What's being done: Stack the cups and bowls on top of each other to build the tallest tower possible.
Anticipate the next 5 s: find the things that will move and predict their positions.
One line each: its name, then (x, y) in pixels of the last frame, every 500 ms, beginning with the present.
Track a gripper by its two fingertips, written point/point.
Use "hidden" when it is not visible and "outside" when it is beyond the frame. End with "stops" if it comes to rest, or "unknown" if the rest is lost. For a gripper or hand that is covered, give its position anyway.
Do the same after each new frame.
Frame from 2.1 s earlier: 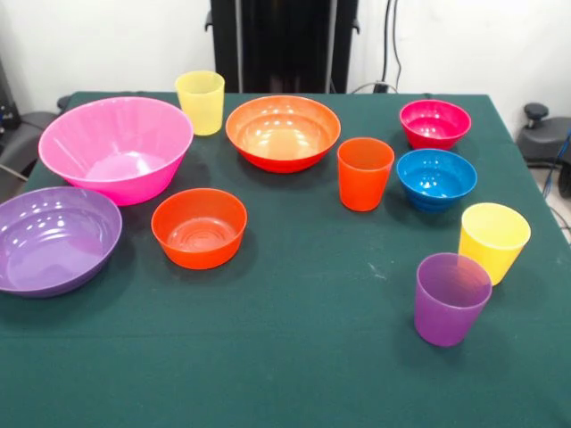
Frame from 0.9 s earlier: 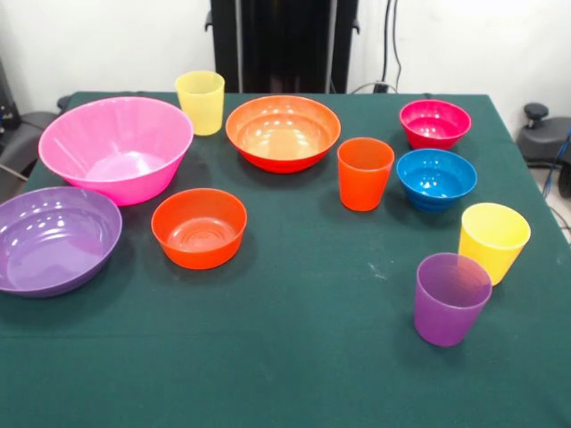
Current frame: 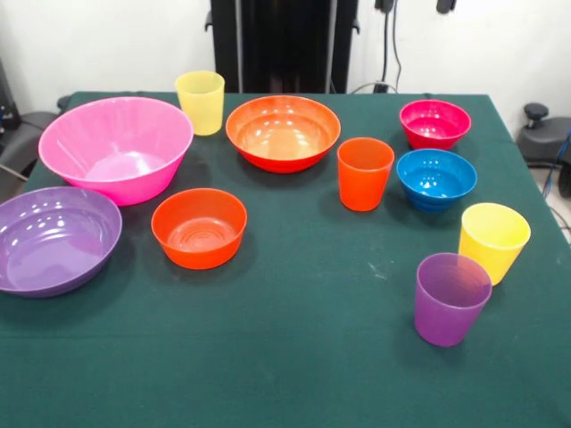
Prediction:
gripper: (435, 33)/(391, 32) (438, 91)/(397, 91) (449, 107)/(409, 108) (450, 107)/(411, 107) (450, 105)/(411, 105) (436, 103)/(396, 102) (438, 100)/(399, 98) (454, 94)/(416, 93) (458, 99)/(420, 97) (449, 104)/(413, 102) (442, 105)/(408, 103)

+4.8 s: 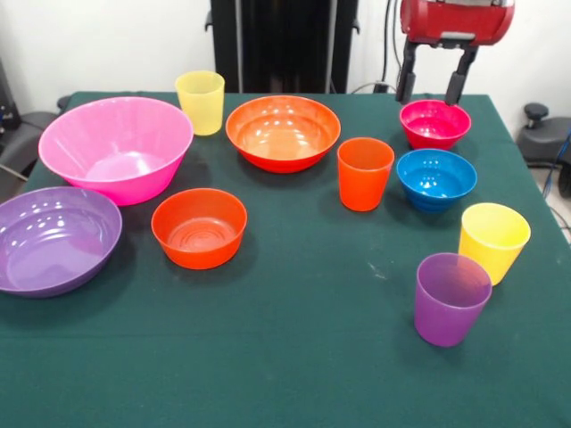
gripper: (447, 105)/(411, 103) (442, 104)/(408, 103) (443, 117)/(410, 116) (439, 141)/(407, 141) (432, 145)/(402, 145) (429, 141)/(399, 141) (431, 138)/(402, 139) (430, 117)/(401, 117) (421, 120)/(393, 120) (418, 138)/(390, 138) (412, 140)/(386, 140)

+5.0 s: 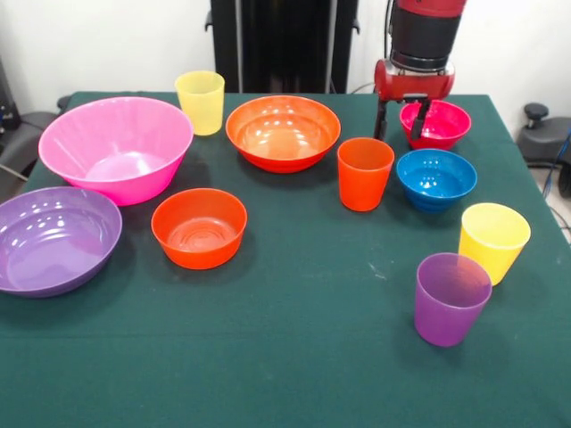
small magenta bowl: (434, 125) (436, 123) (437, 122) (437, 122) (437, 122) (437, 122) (437, 122) (437, 122) (433, 120) (422, 106) (428, 104)
gripper: (413, 140)/(387, 140) (412, 134)/(387, 134) (439, 94)/(413, 95) (468, 66)/(441, 68) (449, 80)/(421, 81) (432, 92)/(406, 93) (423, 107)/(397, 107) (419, 113)/(394, 112) (415, 117)/(390, 116) (411, 123)/(388, 122) (417, 122)/(394, 122)

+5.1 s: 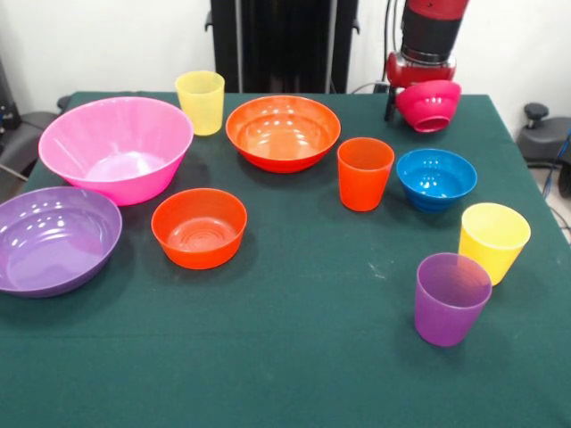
small magenta bowl: (428, 104) (442, 110) (454, 110) (453, 88) (434, 81) (395, 82) (348, 89) (301, 103) (273, 117) (283, 121) (307, 117)
gripper: (418, 122)/(395, 122) (418, 120)/(408, 119) (427, 109)/(427, 109) (426, 85)/(426, 85) (405, 78)/(405, 78) (366, 78)/(366, 78) (319, 85)/(319, 85) (263, 101)/(263, 101) (233, 113)/(233, 113) (248, 119)/(248, 119) (278, 117)/(278, 117)

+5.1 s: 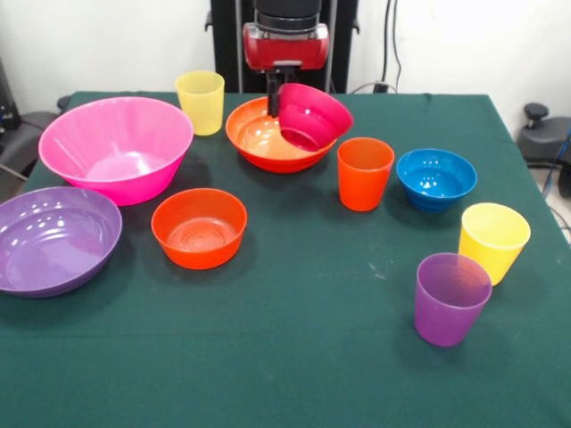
small magenta bowl: (313, 116) (304, 111) (290, 108) (278, 109) (281, 107) (284, 108) (279, 118) (270, 122) (264, 122) stops
gripper: (284, 115)/(284, 115) (276, 109)/(276, 109) (259, 107)/(259, 107) (247, 107)/(247, 107) (257, 108)/(257, 108) (266, 100)/(256, 99) (274, 98)/(248, 97) (273, 96)/(247, 95) (270, 94)/(243, 93) (281, 95)/(253, 95) (328, 98)/(300, 98)

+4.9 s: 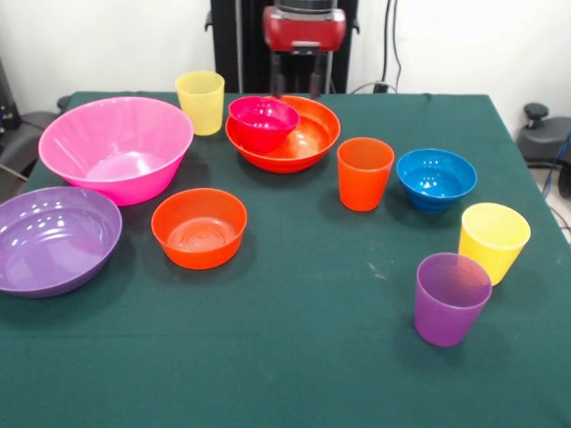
gripper: (316, 97)/(288, 97) (389, 95)/(361, 96) (420, 90)/(393, 91) (415, 105)/(389, 105) (417, 121)/(391, 120) (424, 133)/(399, 132) (420, 143)/(396, 142) (422, 146)/(397, 145) (437, 146)/(412, 145) (448, 148)/(422, 147) (462, 160)/(435, 159)

